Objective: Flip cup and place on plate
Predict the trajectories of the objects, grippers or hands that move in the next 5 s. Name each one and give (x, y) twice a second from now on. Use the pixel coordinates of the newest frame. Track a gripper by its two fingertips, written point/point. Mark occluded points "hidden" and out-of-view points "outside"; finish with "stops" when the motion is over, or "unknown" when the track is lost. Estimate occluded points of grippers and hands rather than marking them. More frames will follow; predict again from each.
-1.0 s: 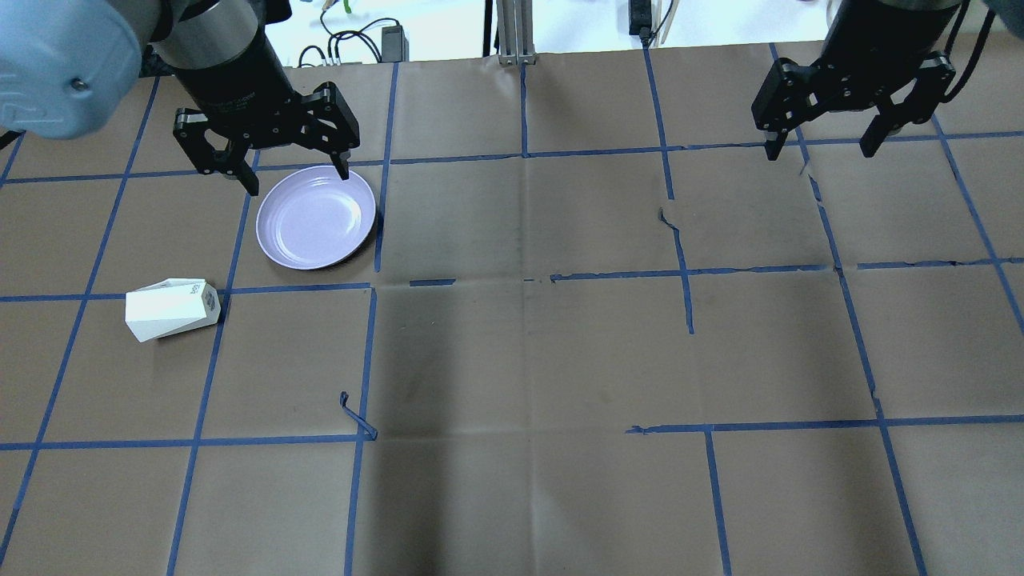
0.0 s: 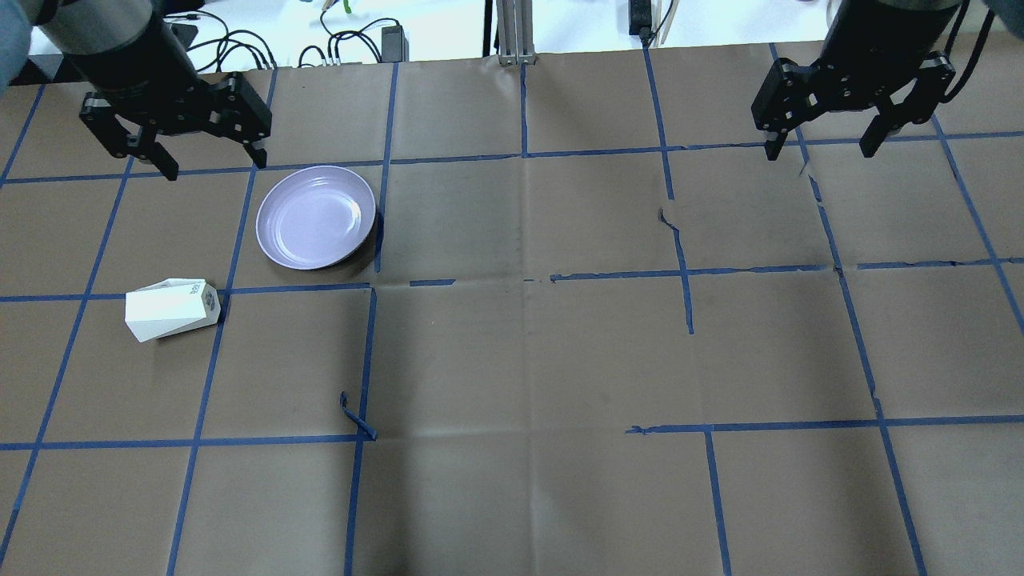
white faceted cup: (171, 309) (171, 309) (171, 309) (171, 309) (171, 309) (171, 309) (171, 309) (148, 293) (118, 272) (97, 244) (127, 208)
robot's left gripper: (180, 174)/(261, 163) outside/(70, 180) outside outside/(8, 261) (75, 298)/(63, 274) (129, 303)/(102, 280) (149, 297)/(123, 277) (150, 289)/(145, 285) (111, 261)/(110, 260) (60, 221)/(59, 219) (116, 176)/(117, 175)

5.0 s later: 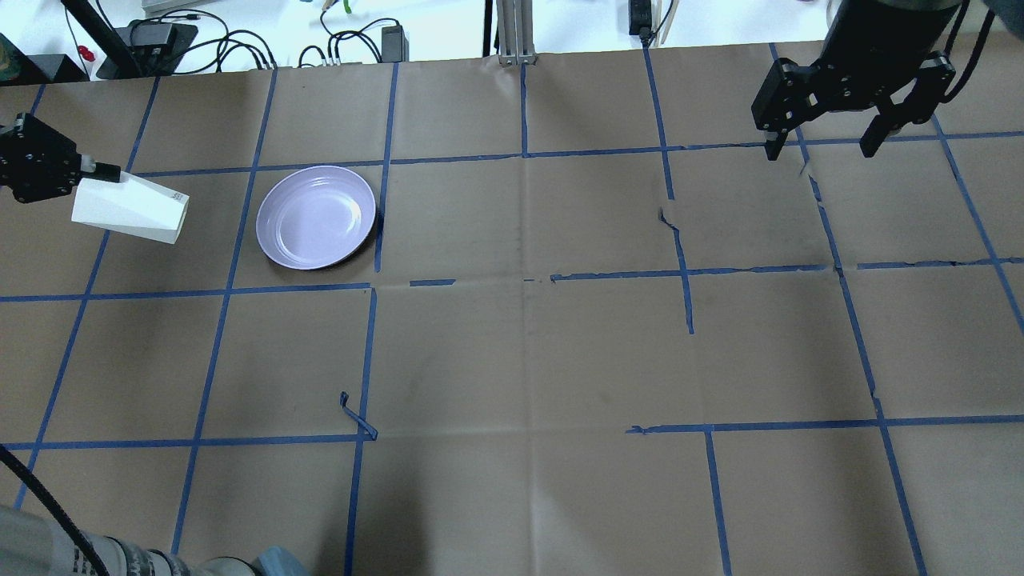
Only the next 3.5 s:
white faceted cup: (130, 206) (204, 174) (269, 167) (305, 199) stops
robot's left gripper: (120, 176)/(120, 174) (216, 148)/(218, 147) (290, 142)/(292, 142) (324, 178)/(326, 178) (326, 195)/(330, 195) (291, 186)/(336, 186) (257, 194)/(328, 192) (258, 214)/(337, 211)

